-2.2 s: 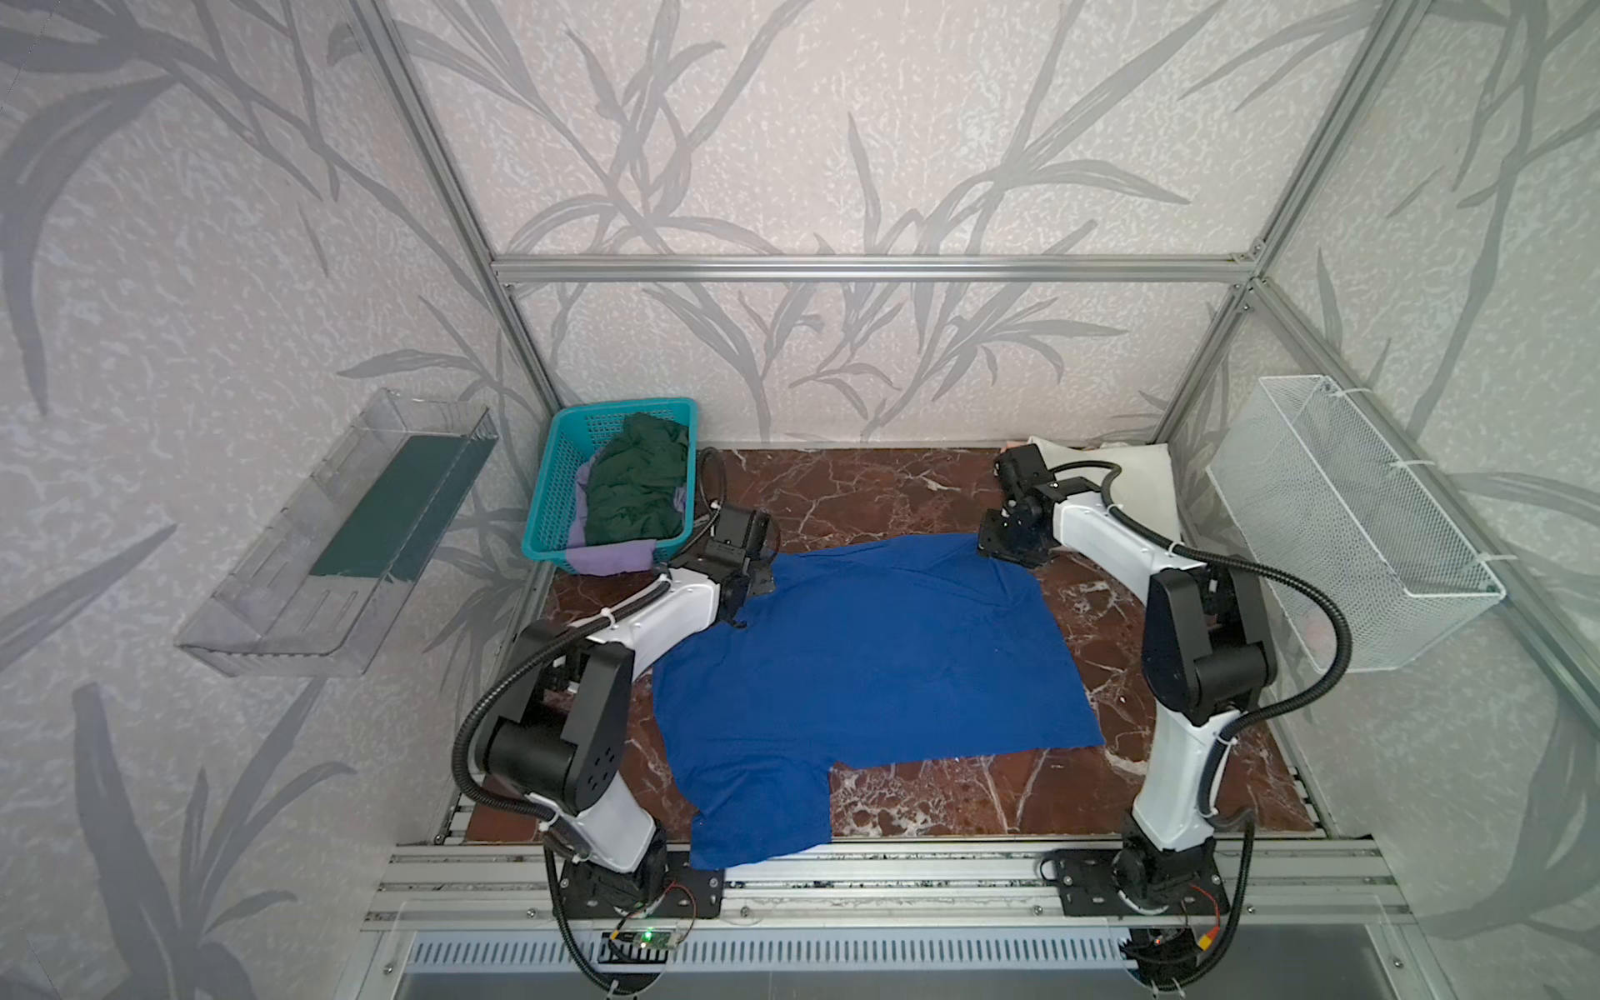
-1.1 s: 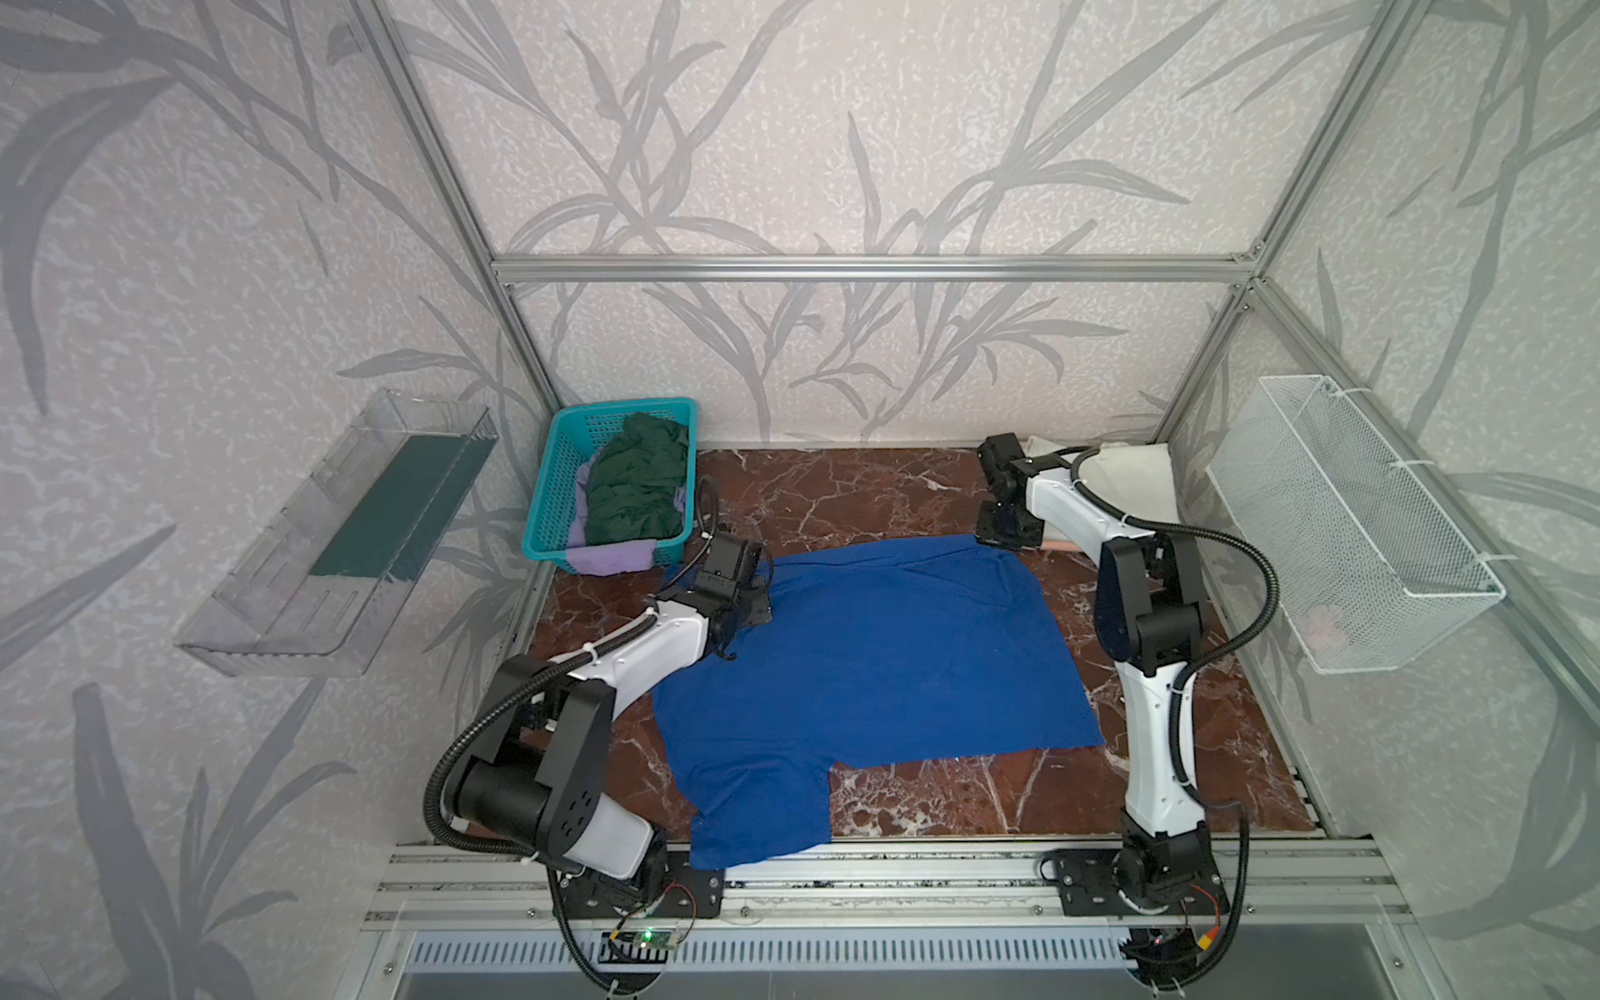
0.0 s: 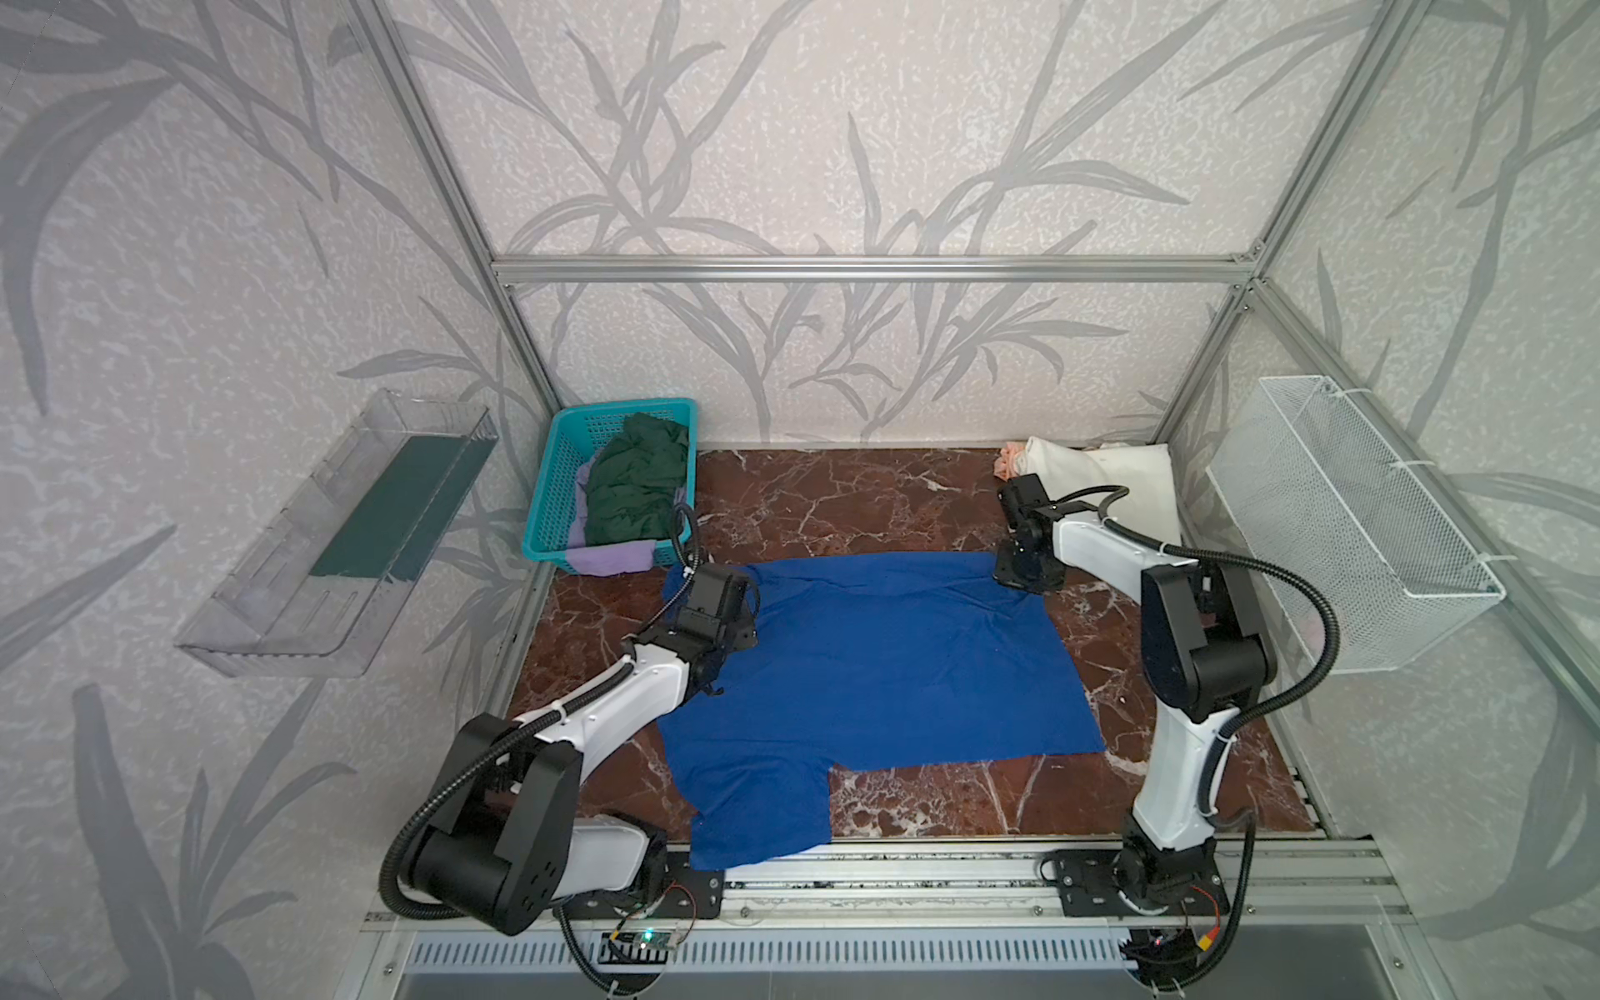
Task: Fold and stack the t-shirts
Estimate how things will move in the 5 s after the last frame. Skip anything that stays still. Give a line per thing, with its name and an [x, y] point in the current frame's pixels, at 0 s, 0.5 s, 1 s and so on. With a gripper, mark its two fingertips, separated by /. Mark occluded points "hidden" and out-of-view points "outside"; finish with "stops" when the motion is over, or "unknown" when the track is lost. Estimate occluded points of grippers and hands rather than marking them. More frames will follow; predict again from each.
left gripper: [725, 640]/[745, 642] [725, 640]/[745, 642] [743, 618]/[760, 620] [747, 613]/[764, 615] [740, 616]/[757, 618] [734, 623]/[751, 626] [732, 625]/[750, 627] [738, 595]/[756, 597] [730, 585]/[750, 588] [747, 581]/[767, 584] [771, 590]/[791, 592]
right gripper: [1003, 575]/[1012, 582] [1008, 582]/[1017, 590] [980, 550]/[990, 560] [970, 555]/[980, 562] [978, 550]/[988, 557] [982, 546]/[992, 553] [987, 541]/[996, 548] [994, 532]/[1003, 539] [985, 524]/[995, 535] [1009, 564]/[1005, 585] [1019, 581]/[1014, 604]

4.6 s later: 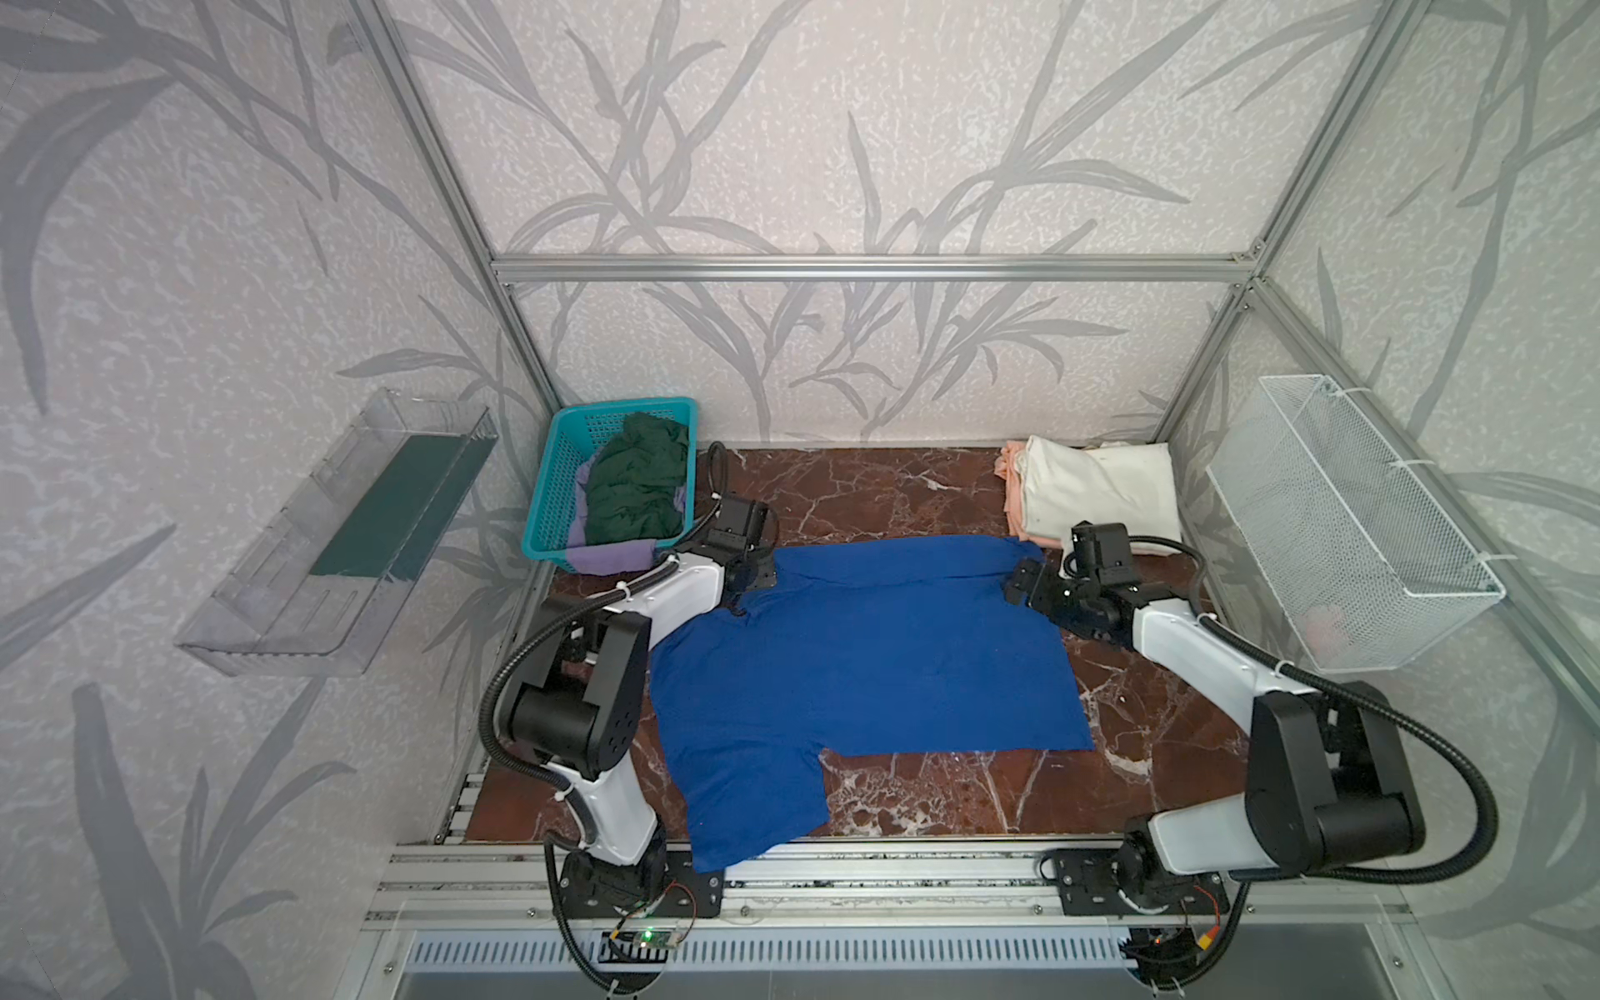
left gripper: [752, 580]/[772, 582] [775, 592]/[795, 595] [790, 615]/[810, 618] [777, 609]/[797, 611] [758, 584]/[778, 586] [769, 588]/[789, 591] [777, 593]/[797, 596] [783, 604]/[803, 606] [784, 630]/[804, 632] [786, 636]/[805, 638] [803, 615]/[820, 618]

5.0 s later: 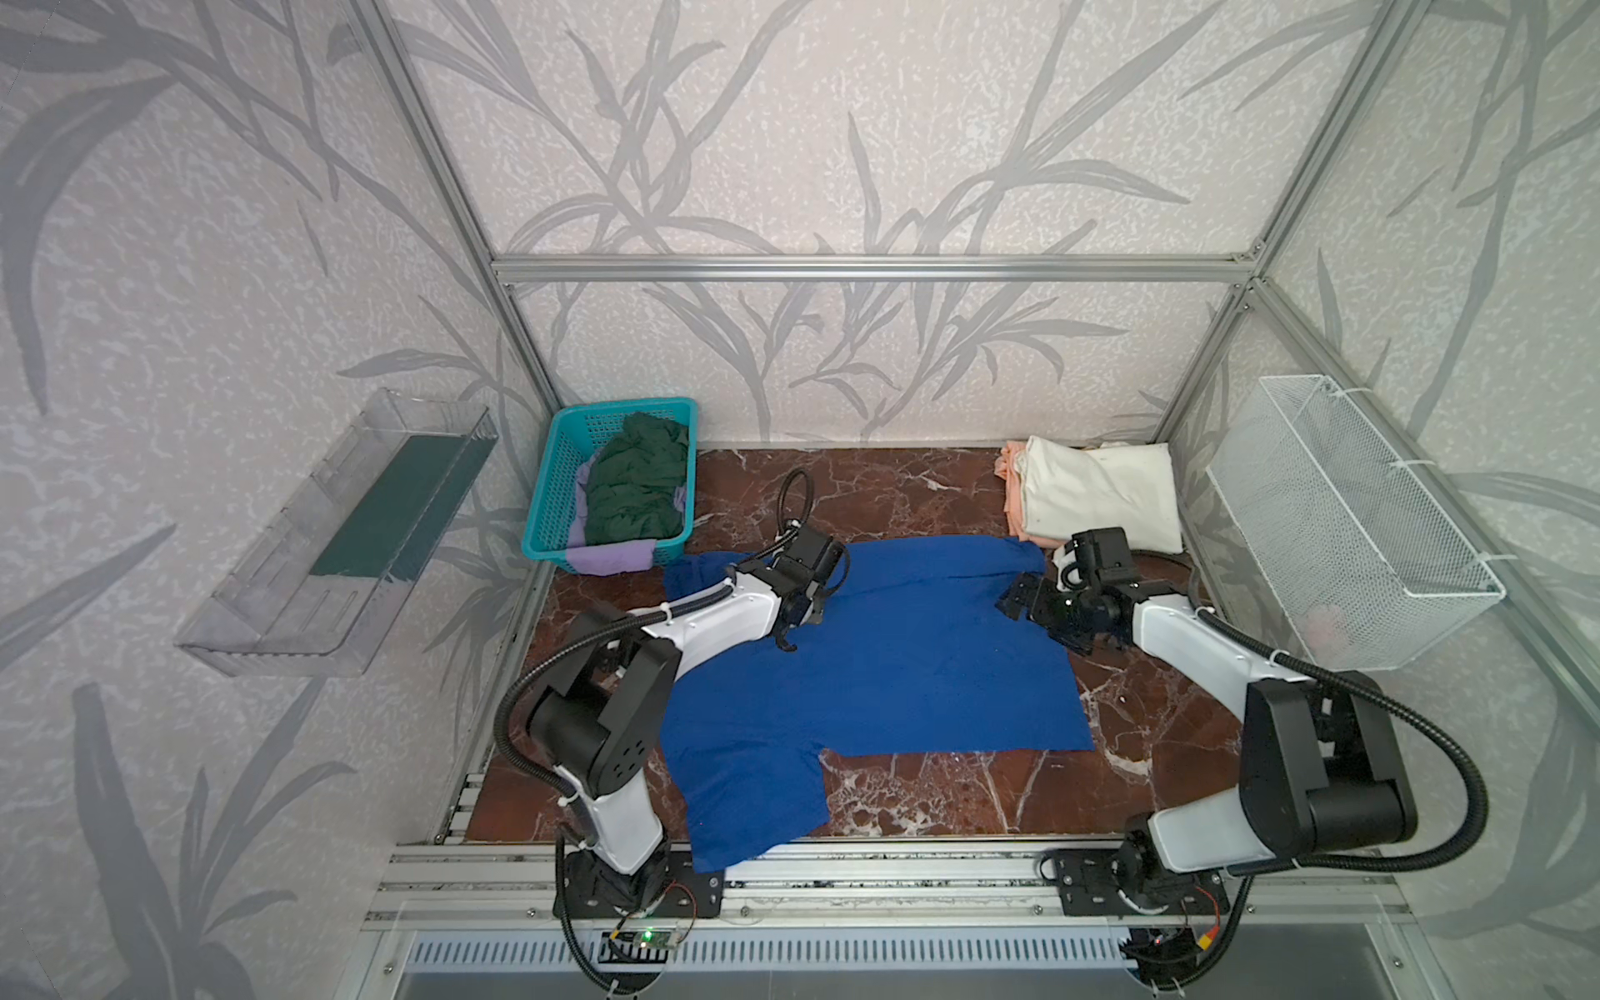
left gripper: [803, 615]/[820, 618] [805, 612]/[823, 615] [810, 628]/[830, 631] [786, 628]/[806, 631] [735, 621]/[755, 623] [743, 618]/[761, 619] [749, 618]/[766, 617] [743, 618]/[760, 615] [729, 615]/[747, 615] [724, 614]/[742, 614] [736, 608]/[754, 605]
right gripper: [1005, 587]/[1005, 612] [1005, 587]/[1005, 612] [1002, 591]/[1001, 617] [947, 606]/[948, 633] [807, 639]/[818, 667] [790, 630]/[806, 658] [788, 631]/[808, 658] [790, 635]/[810, 660] [814, 649]/[832, 671] [829, 652]/[850, 673] [852, 639]/[874, 665]

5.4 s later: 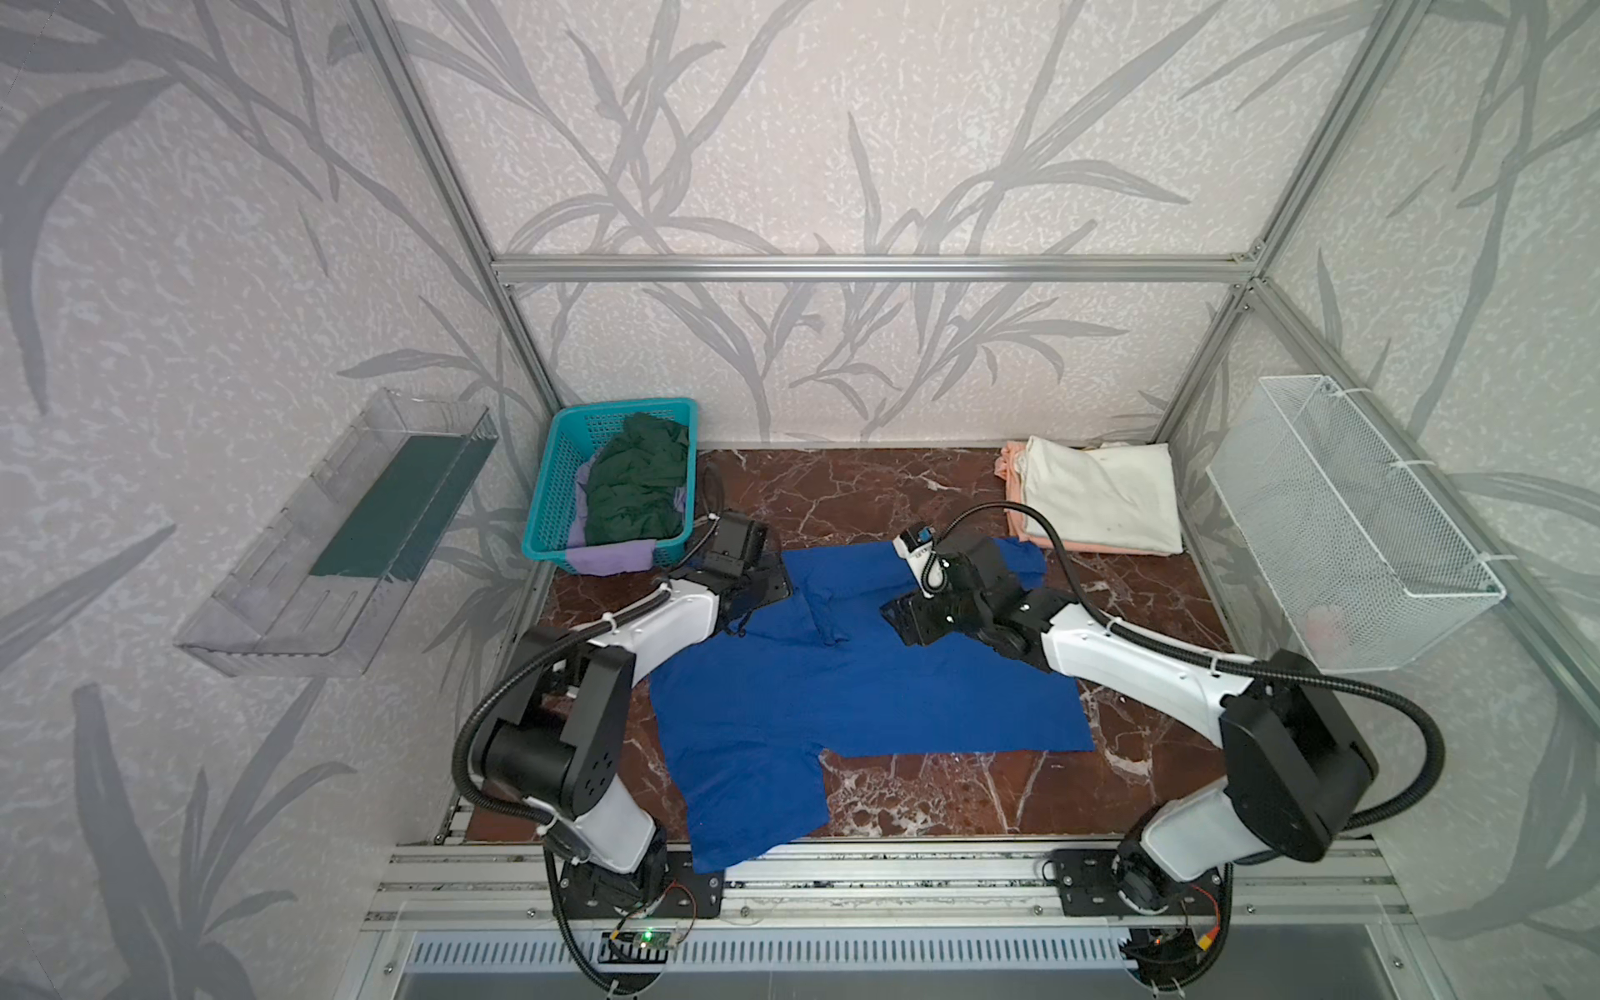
left gripper: [765, 597]/[785, 587] [795, 595]/[817, 590] [792, 597]/[812, 592] [789, 603]/[809, 598] [786, 605]/[806, 600] [788, 607]/[808, 603] [790, 608]/[810, 605] [790, 612]/[810, 610] [791, 614]/[812, 611] [776, 634]/[797, 634] [761, 654]/[783, 656]
right gripper: [883, 610]/[905, 642] [917, 615]/[940, 652] [915, 620]/[937, 657] [916, 614]/[938, 652] [917, 613]/[940, 650] stops

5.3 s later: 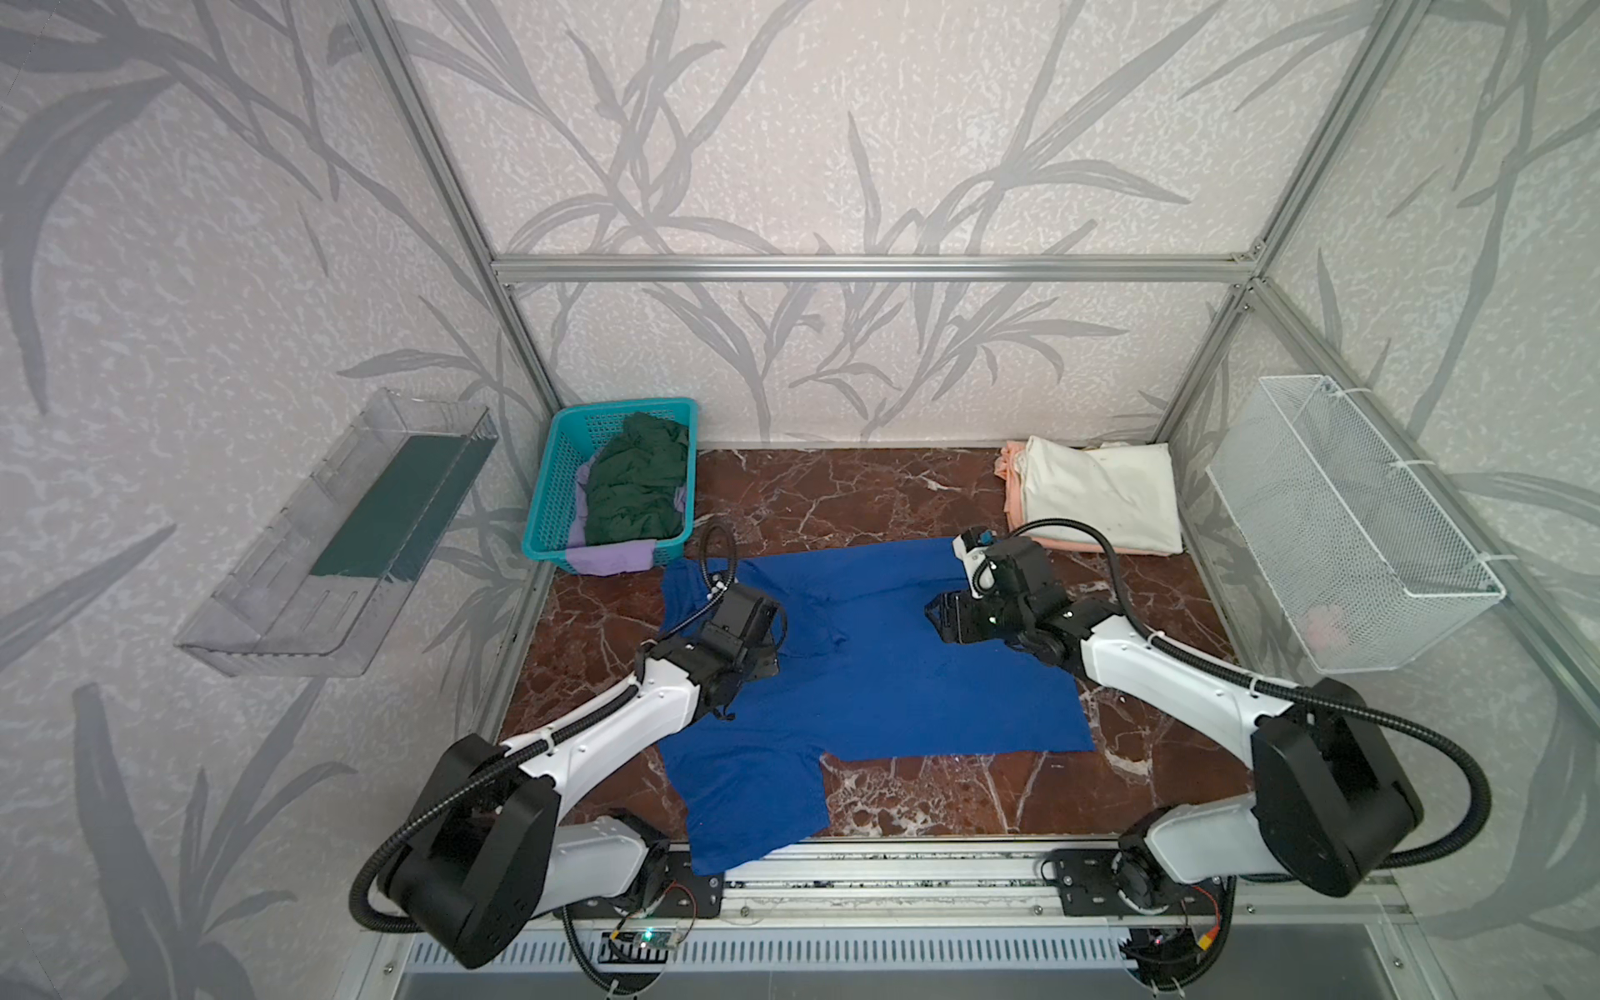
left gripper: [752, 665]/[775, 667] [735, 684]/[758, 686] [744, 675]/[765, 677] [759, 644]/[779, 647] [757, 617]/[778, 619] [742, 640]/[765, 643] [731, 728]/[752, 733] [743, 786]/[763, 789] [750, 811]/[770, 814] [747, 815]/[763, 817] [737, 815]/[748, 817]
right gripper: [928, 605]/[945, 642] [937, 610]/[948, 646] [940, 611]/[944, 645] [936, 601]/[935, 631] [949, 597]/[947, 626] [996, 625]/[993, 659] [1057, 657]/[1050, 693] [1053, 671]/[1044, 709] [1045, 680]/[1035, 719] [1046, 693]/[1039, 720] [1055, 710]/[1052, 720]

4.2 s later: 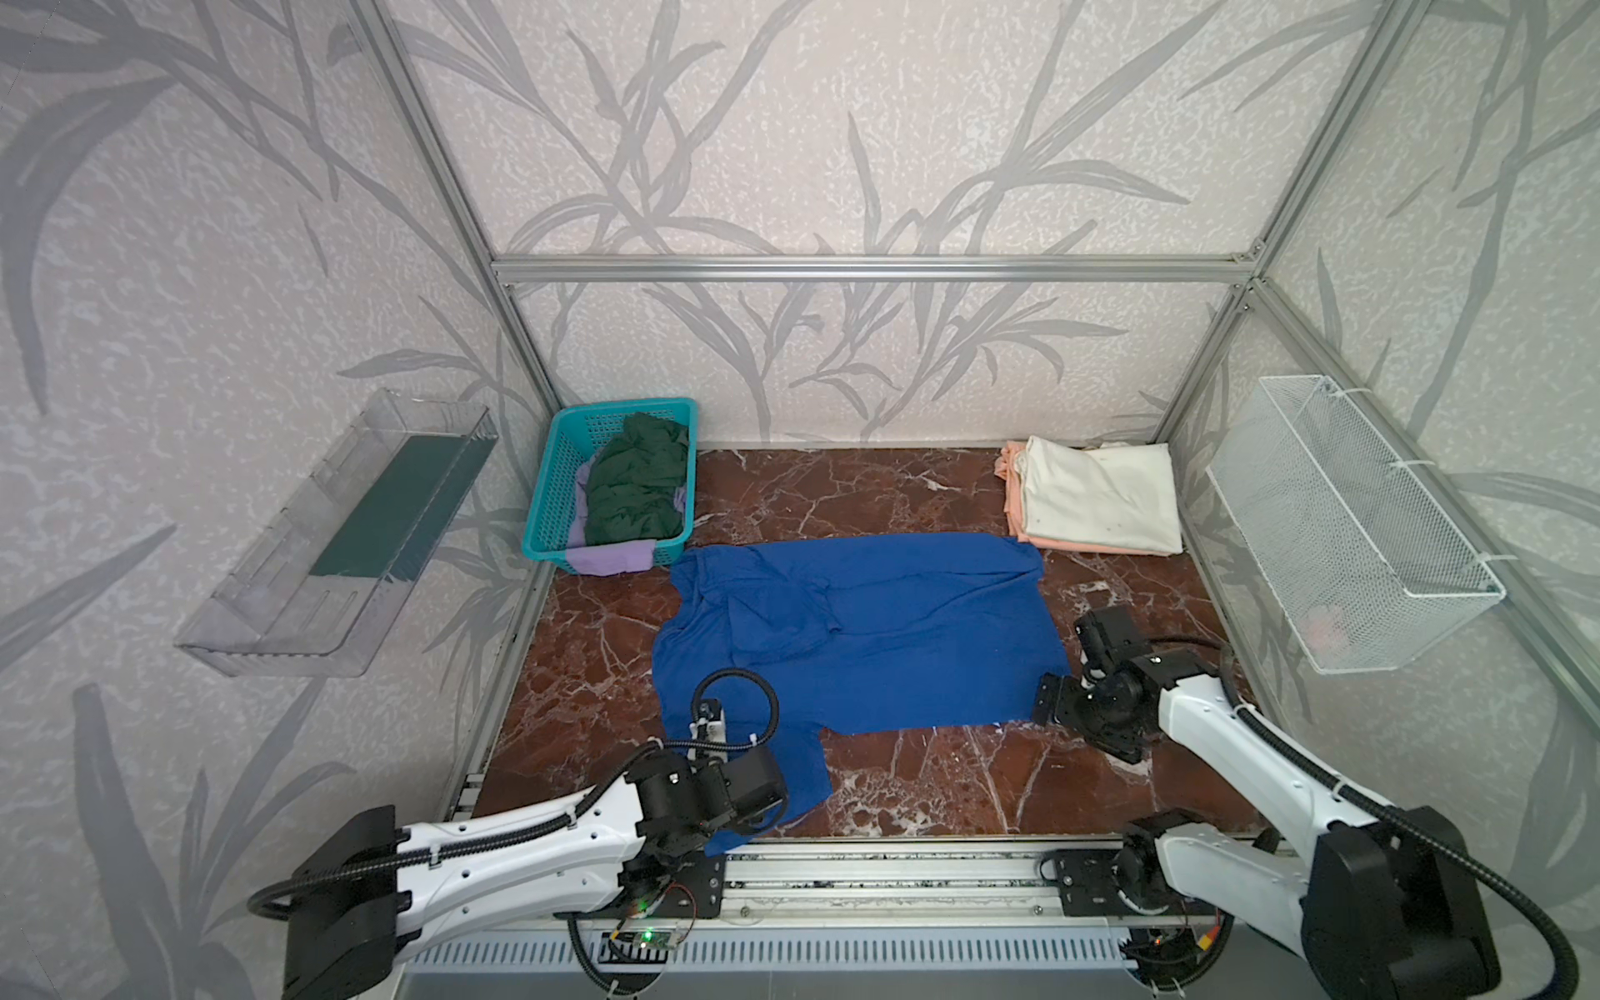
left gripper: [752, 815]/[772, 817] [743, 815]/[756, 817] [737, 812]/[747, 815] [734, 807]/[743, 809] [726, 804]/[736, 807] [719, 802]/[729, 804] [714, 798]/[724, 801] [715, 781]/[724, 784] [724, 732]/[734, 734] [733, 695]/[743, 698] [731, 676]/[741, 679]
right gripper: [1043, 682]/[1032, 720] [1049, 700]/[1044, 720] [1056, 711]/[1053, 721] [1057, 710]/[1055, 720] [1056, 700]/[1055, 710] [1058, 697]/[1057, 707] [1070, 720]/[1068, 730] [1069, 715]/[1066, 725] [1057, 677]/[1056, 687] [1047, 636]/[1049, 646] [1043, 624]/[1045, 633]

